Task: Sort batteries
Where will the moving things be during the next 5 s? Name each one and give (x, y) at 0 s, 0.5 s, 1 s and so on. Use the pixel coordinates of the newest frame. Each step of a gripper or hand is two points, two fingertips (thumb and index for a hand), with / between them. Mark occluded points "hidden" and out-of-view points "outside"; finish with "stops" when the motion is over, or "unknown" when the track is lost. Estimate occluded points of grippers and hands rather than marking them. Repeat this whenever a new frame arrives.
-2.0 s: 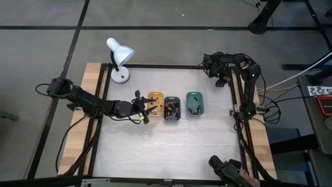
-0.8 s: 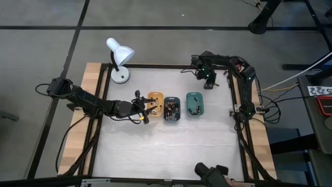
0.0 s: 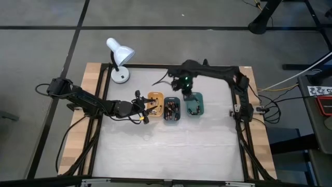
black and copper battery: (196, 99) hidden hidden (176, 116) stops
human hand: outside outside outside outside outside (234, 182)/(240, 176) (233, 178)/(238, 172) (240, 173)/(246, 167) (241, 171)/(248, 166) (232, 169)/(240, 163) (230, 165)/(238, 158)
robot's right gripper: (186, 96)/(186, 94) (169, 103)/(168, 101) (170, 102)/(169, 96) (186, 92)/(186, 86) (208, 70)/(212, 67) (221, 72)/(225, 69) (218, 69)/(223, 67) (222, 77)/(224, 72) (226, 75)/(227, 70) (223, 77)/(224, 71) (223, 75)/(222, 70)

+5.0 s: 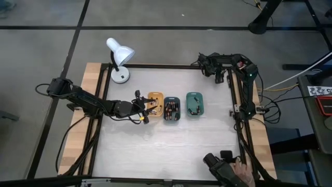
black and copper battery: hidden hidden hidden hidden hidden (206, 77) (203, 75) (198, 69) (186, 83) (173, 103) (169, 109)
human hand: (230, 165)/(238, 158) (229, 164)/(236, 159) (225, 169)/(233, 166) (227, 162)/(236, 161) (230, 158)/(238, 157) (228, 163)/(236, 160) (230, 169)/(238, 168) (236, 179)/(245, 178) outside outside outside
robot's right gripper: (223, 75)/(222, 70) (222, 74)/(221, 71) (218, 76)/(218, 76) (223, 75)/(222, 73) (228, 76)/(226, 70) (226, 77)/(224, 74) (223, 77)/(222, 76) (212, 78)/(212, 76) (189, 89)/(189, 88) (175, 107)/(174, 105) (174, 108)/(173, 104)

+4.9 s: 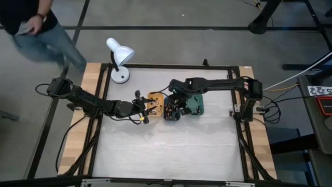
human hand: outside outside outside outside (232, 185)/(239, 182) (231, 184)/(239, 178) (232, 183)/(242, 176) (234, 178)/(241, 172) (236, 165)/(244, 159) (234, 165)/(242, 161) (232, 165)/(241, 162)
robot's left gripper: (156, 100)/(157, 106) (156, 100)/(157, 105) (155, 99)/(157, 104) (155, 99)/(157, 104) (155, 99)/(157, 104) (152, 92)/(155, 97) stops
robot's right gripper: (174, 107)/(173, 105) (183, 108)/(181, 99) (192, 89)/(192, 81) (211, 72)/(216, 65) (216, 72)/(223, 68) (218, 76)/(226, 72) (220, 79)/(227, 74) (221, 75)/(225, 68) (225, 75)/(225, 67) (232, 79)/(230, 71) (230, 81)/(227, 74)

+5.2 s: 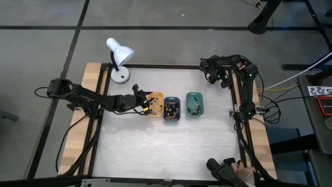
black and copper battery: hidden hidden hidden hidden hidden (220, 81) hidden (169, 108) (168, 110) stops
human hand: (232, 165)/(241, 162) (236, 162)/(245, 162) (234, 162)/(243, 163) (237, 167)/(244, 166) (239, 171)/(245, 170) (241, 175)/(246, 172) outside outside outside outside outside
robot's right gripper: (230, 82)/(227, 75) (228, 82)/(228, 75) (227, 82)/(228, 75) (223, 79)/(224, 76) (218, 81)/(219, 78) (218, 81)/(219, 80) (203, 80)/(204, 79) (176, 103)/(175, 102) (175, 104)/(175, 101) (182, 103)/(180, 95) (209, 80)/(211, 74)

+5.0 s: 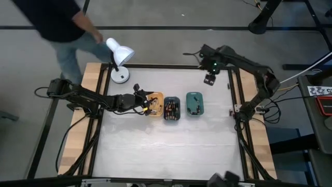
robot's right gripper: (209, 80)/(211, 74) (224, 87)/(229, 82) (222, 92)/(224, 86) (225, 84)/(224, 75) (229, 89)/(227, 79) (229, 89)/(228, 79) (231, 89)/(228, 80) (229, 91)/(227, 81) (227, 92)/(226, 87) (223, 88)/(223, 87) (214, 85)/(214, 84)

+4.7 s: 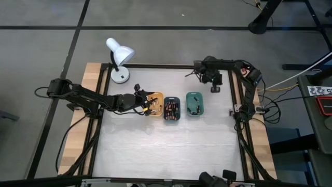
robot's left gripper: (155, 93)/(157, 98) (155, 93)/(157, 98) (155, 93)/(157, 98) (156, 95)/(157, 100) (156, 104)/(157, 109) stops
robot's right gripper: (222, 84)/(222, 84) (204, 91)/(204, 91) (196, 103)/(196, 101) (201, 99)/(202, 95) (217, 101)/(219, 91) (227, 113)/(231, 103) (228, 116)/(232, 106) (227, 114)/(232, 106) (226, 114)/(230, 109) (222, 111)/(226, 105) (229, 106)/(235, 101)

